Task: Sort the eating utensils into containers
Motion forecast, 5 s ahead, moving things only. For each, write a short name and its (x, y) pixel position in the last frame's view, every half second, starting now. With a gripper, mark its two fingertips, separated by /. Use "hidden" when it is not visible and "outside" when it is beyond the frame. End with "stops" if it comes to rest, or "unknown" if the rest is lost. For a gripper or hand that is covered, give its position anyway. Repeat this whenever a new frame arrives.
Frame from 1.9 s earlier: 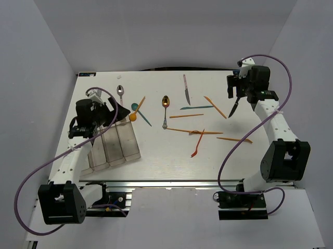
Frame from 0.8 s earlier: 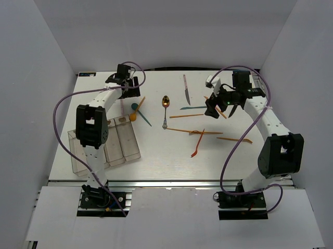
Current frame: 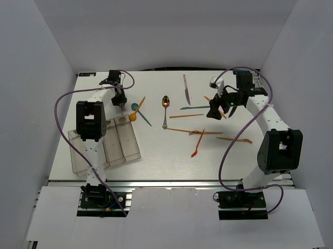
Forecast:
silver spoon with pink handle: (121, 100) (119, 100) (96, 96) (87, 132) (80, 136) hidden hidden (85, 151) stops
robot's left gripper: (120, 105)/(124, 104) (119, 103)/(120, 103) (96, 99)/(97, 98) (88, 137)/(89, 136) (79, 140)/(81, 139) (78, 151)/(80, 152) (72, 152)/(84, 152) (75, 118)/(92, 114) (107, 115)/(120, 109) (156, 115)/(164, 113) (165, 110)/(173, 110)
robot's right gripper: (207, 116)/(213, 104) (207, 115)/(214, 104) (206, 118)/(212, 107) (204, 119)/(209, 108) (204, 119)/(208, 108) (205, 119)/(209, 108) (205, 119)/(209, 108) (207, 116)/(214, 107) (198, 102)/(209, 96) (194, 106)/(204, 100) (200, 110)/(209, 104)

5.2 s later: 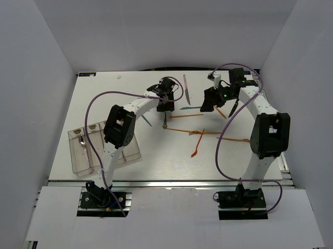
ornate gold spoon: (165, 112) (165, 112) (162, 111) (140, 111) (89, 134) hidden (79, 155) stops
teal plastic spoon: (142, 115) (142, 115) (142, 115) (142, 115) (142, 115) (142, 115) (142, 115) (142, 115) (142, 115) (146, 114) (149, 114)
robot's left gripper: (164, 111)/(171, 110) (164, 112)/(166, 112) (164, 112)/(164, 112) (136, 104)/(136, 104) (84, 134)/(84, 134) (79, 143)/(79, 143) (67, 136)/(82, 132) (83, 117)/(96, 110) (89, 124)/(101, 117) (90, 127)/(102, 119) (95, 129)/(106, 120)
robot's right gripper: (200, 110)/(208, 105) (200, 110)/(207, 105) (200, 111)/(208, 105) (199, 112)/(207, 107) (199, 111)/(206, 105) (202, 111)/(209, 105) (201, 113)/(207, 107) (159, 110)/(165, 100) (141, 116)/(149, 108) (144, 115)/(148, 111) (152, 115)/(152, 115)

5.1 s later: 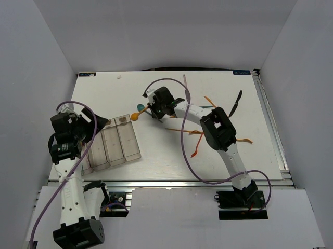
teal plastic spoon: (150, 114) (166, 101) (166, 107) (159, 110) (158, 111) (121, 120) (82, 128) (85, 145) (86, 153) stops
robot's left gripper: (97, 129)/(107, 120) (108, 121)/(115, 112) (143, 119)/(150, 110) (154, 113)/(160, 106) (159, 108)/(159, 108) (116, 109)/(117, 109) (77, 133)/(78, 132) (78, 142)/(81, 141) (77, 135)/(90, 129) (104, 121)/(114, 113) (105, 125)/(116, 117)
robot's right gripper: (154, 116)/(154, 116) (169, 104)/(169, 104) (170, 109)/(170, 109) (162, 116)/(162, 116) (162, 115)/(162, 115) (162, 121)/(167, 113) (173, 121)/(177, 113) (179, 119)/(183, 112) (176, 119)/(178, 109) (161, 121)/(158, 108) (150, 118)/(150, 107)

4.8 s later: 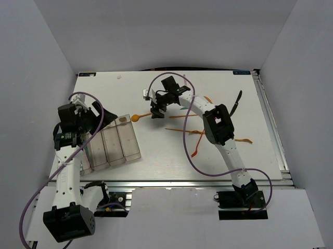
orange plastic spoon: (146, 115) (146, 115) (152, 113) (159, 103) (157, 112) (155, 113) (113, 114) hidden hidden (82, 155) hidden
robot's left gripper: (105, 124)/(116, 116) (105, 125)/(116, 117) (122, 130)/(129, 119) (145, 121)/(153, 110) (151, 114)/(157, 106) (156, 111)/(156, 110) (129, 111)/(129, 111) (79, 133)/(79, 132) (76, 146)/(81, 146) (70, 138)/(87, 135) (104, 117)/(118, 110)
robot's right gripper: (152, 118)/(151, 106) (151, 116)/(151, 111) (157, 114)/(157, 114) (164, 105)/(164, 104) (162, 116)/(162, 116) (158, 114)/(158, 114) (162, 117)/(164, 112) (178, 116)/(180, 113) (183, 116)/(184, 113) (184, 116)/(186, 112) (208, 126)/(207, 116)

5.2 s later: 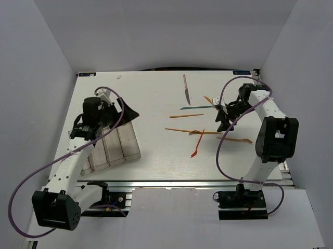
orange plastic fork: (235, 140) (235, 140) (234, 139) (233, 139) (221, 131) (183, 115) (162, 113) (155, 114) (137, 120) (97, 135) (95, 141)
robot's left gripper: (125, 119)/(137, 114) (137, 121)/(148, 116) (139, 121)/(150, 115) (140, 120)/(151, 114) (142, 114)/(152, 108) (147, 105)/(154, 99) (151, 103)/(158, 98) (154, 105)/(156, 104) (131, 110)/(132, 110) (92, 133)/(93, 132) (92, 137)/(95, 136)
robot's right gripper: (217, 131)/(215, 122) (229, 141)/(229, 132) (233, 141)/(235, 135) (233, 139)/(233, 139) (224, 128)/(224, 128) (173, 111)/(173, 111) (155, 110)/(155, 110) (154, 110)/(154, 110) (155, 115)/(156, 113) (164, 122)/(164, 120) (174, 118)/(175, 115)

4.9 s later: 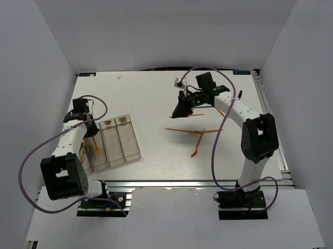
orange plastic fork: (94, 140) (98, 146) stops
orange plastic fork: (206, 132) (206, 132) (206, 132) (206, 132) (206, 131) (198, 127) (183, 117) (173, 116) (170, 116) (170, 116) (157, 119)
robot's left gripper: (91, 135)/(92, 135) (87, 139)/(100, 133) (109, 123)/(119, 116) (118, 123)/(126, 116) (132, 120)/(139, 114) (157, 125)/(165, 120) (168, 118)/(177, 113) (169, 116)/(176, 112) (167, 115)/(174, 111) (167, 114)/(171, 111) (166, 114)/(166, 114)
robot's right gripper: (171, 117)/(172, 115) (190, 129)/(190, 122) (214, 134)/(212, 127) (211, 132)/(210, 126) (209, 132)/(209, 131) (207, 130)/(207, 130) (180, 122)/(180, 122) (171, 117)/(171, 117) (171, 118)/(171, 118) (170, 119)/(170, 119) (167, 120)/(171, 119)

